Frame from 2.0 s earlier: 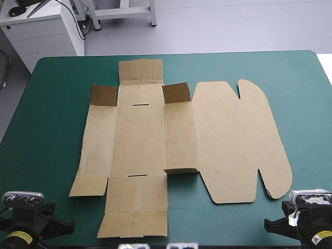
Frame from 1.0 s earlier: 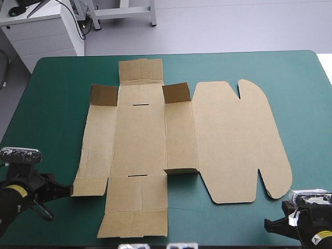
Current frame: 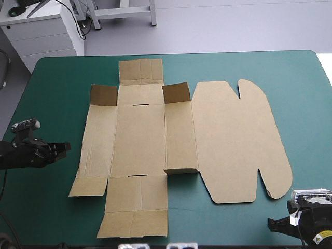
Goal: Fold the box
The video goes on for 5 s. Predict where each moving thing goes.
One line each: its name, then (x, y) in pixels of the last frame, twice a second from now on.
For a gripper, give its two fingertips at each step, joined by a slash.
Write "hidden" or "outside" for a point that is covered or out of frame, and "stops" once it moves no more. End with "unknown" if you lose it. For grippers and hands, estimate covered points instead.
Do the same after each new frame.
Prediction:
left gripper: (66, 153)/(60, 158) (70, 156)/(63, 161) (74, 153)/(69, 158) (92, 157)/(87, 163) (93, 158)/(89, 163) (94, 158)/(91, 163) (95, 158)/(93, 162) (101, 150)/(96, 161) (106, 148)/(99, 159) (106, 153)/(103, 159) (107, 146)/(105, 149)

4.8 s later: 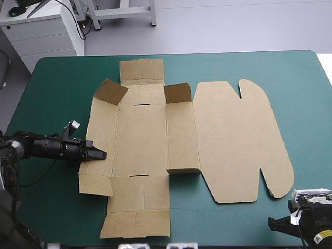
brown cardboard box: (184, 145) (185, 144) (196, 138) (209, 143) (185, 152) (184, 156) (191, 158) (191, 161) (190, 163) (194, 161) (190, 164)
left gripper: (106, 155)/(104, 158) (107, 138)/(105, 140) (114, 110)/(112, 110) (144, 94)/(143, 91) (153, 87)/(153, 84) (158, 90)/(158, 87) (163, 97)/(163, 93) (164, 101)/(164, 98) stops
right gripper: (295, 217)/(299, 217) (295, 217)/(299, 217) (295, 217)/(299, 217) (295, 217)/(299, 217) (295, 217)/(299, 217) (296, 211)/(300, 211) (298, 204)/(302, 204) (280, 142)/(283, 143) (259, 78)/(261, 80) (252, 87)/(255, 89) (252, 101)/(254, 102)

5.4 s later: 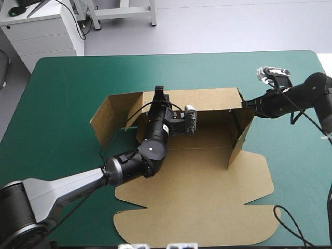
brown cardboard box: (187, 166) (186, 167) (186, 166) (186, 166) (189, 165) (191, 164) (192, 163) (192, 166) (193, 169) (181, 168) (172, 170)
left gripper: (165, 104)/(165, 101) (165, 104)/(165, 101) (165, 104)/(165, 101) (165, 104)/(165, 101) (166, 104)/(166, 100) (166, 108)/(166, 98) (179, 124)/(179, 106) (150, 113)/(156, 103) (100, 89)/(112, 92) (65, 99)/(73, 100) (63, 122)/(67, 122)
right gripper: (251, 111)/(253, 113) (243, 119)/(246, 120) (240, 131)/(250, 130) (233, 128)/(247, 126) (233, 118)/(245, 116) (231, 112)/(239, 111) (231, 111)/(236, 110) (230, 112)/(235, 111) (229, 114)/(234, 113) (224, 113)/(229, 113) (216, 120)/(221, 120)

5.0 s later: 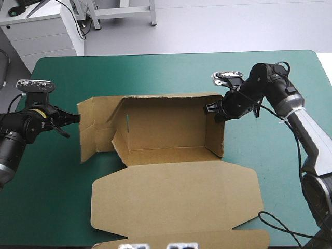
brown cardboard box: (171, 171) (170, 166) (170, 163) (171, 164) (175, 166) (183, 156) (177, 131) (171, 134) (166, 139) (165, 143) (164, 143)
left gripper: (63, 123)/(66, 124) (62, 124)/(65, 124) (67, 123)/(69, 124) (68, 123)/(70, 124) (67, 120)/(69, 122) (53, 110)/(52, 112) (72, 98)/(71, 101) (79, 94)/(79, 97) (91, 95)/(91, 98) (93, 99)/(93, 102) (100, 102)/(100, 105)
right gripper: (215, 121)/(220, 121) (207, 108)/(214, 108) (207, 99)/(217, 98) (209, 106)/(218, 105) (209, 113)/(214, 112) (220, 101)/(225, 100) (226, 82)/(231, 83) (213, 78)/(218, 79) (197, 76)/(202, 76) (187, 81)/(193, 80) (186, 80)/(191, 79)

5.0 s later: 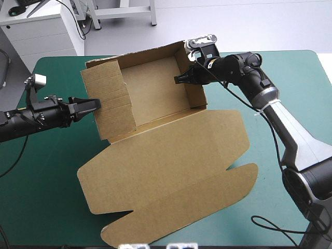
brown cardboard box: (164, 143) (161, 146) (157, 149) (154, 152) (152, 159) (157, 171) (161, 181) (157, 182) stops
left gripper: (100, 102)/(100, 105) (101, 107)/(99, 110) (102, 111)/(98, 114) (103, 115)/(97, 118) (101, 120)/(94, 121) (109, 130)/(104, 130) (119, 139)/(115, 139) (123, 142)/(115, 141) (126, 141)/(110, 137) (107, 142)/(87, 136) (84, 155)/(63, 147)
right gripper: (186, 80)/(191, 79) (183, 84)/(189, 83) (181, 88)/(186, 87) (180, 92)/(185, 91) (183, 100)/(188, 99) (194, 116)/(199, 116) (201, 131)/(206, 131) (197, 140)/(205, 140) (197, 132)/(211, 132) (199, 125)/(215, 124) (200, 122)/(217, 120)

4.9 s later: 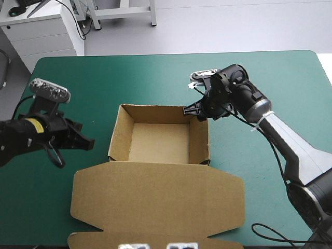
brown cardboard box: (158, 182) (158, 182) (164, 182) (191, 178) (233, 167) (275, 155) (292, 150) (294, 149) stops
left gripper: (85, 144)/(63, 136) (82, 207)/(63, 199) (82, 220)/(63, 212) stops
right gripper: (200, 120)/(218, 118) (199, 132)/(213, 130) (202, 134)/(210, 133) (208, 130)/(212, 129) outside outside outside outside (307, 158)/(327, 159) (282, 201)/(304, 200) (280, 214)/(302, 212)

